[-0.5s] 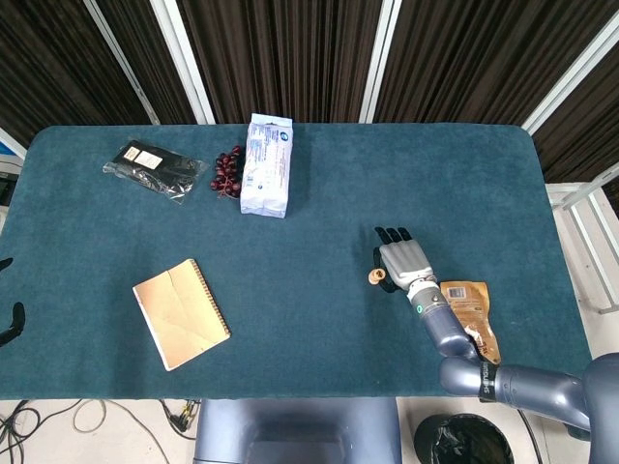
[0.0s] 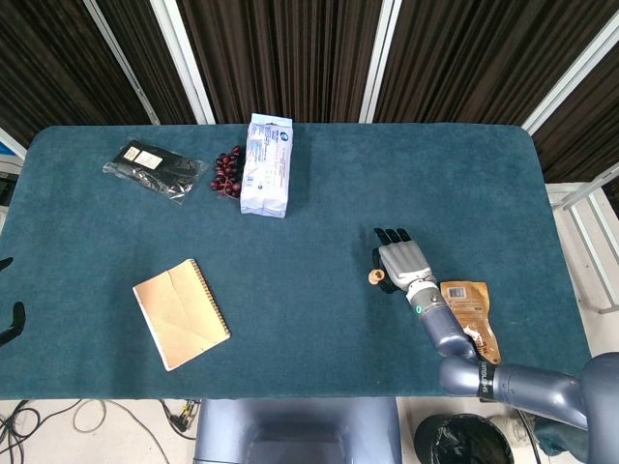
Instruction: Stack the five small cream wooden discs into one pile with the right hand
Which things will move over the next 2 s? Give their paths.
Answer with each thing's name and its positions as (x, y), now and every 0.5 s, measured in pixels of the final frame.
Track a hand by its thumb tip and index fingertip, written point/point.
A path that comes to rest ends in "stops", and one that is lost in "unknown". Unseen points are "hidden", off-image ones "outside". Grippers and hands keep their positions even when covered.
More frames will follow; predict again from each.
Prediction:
right robot hand: (375, 249)/(375, 229) (374, 248)/(374, 228) (373, 247)/(373, 228) (404, 263)/(400, 232) (470, 306)/(471, 261)

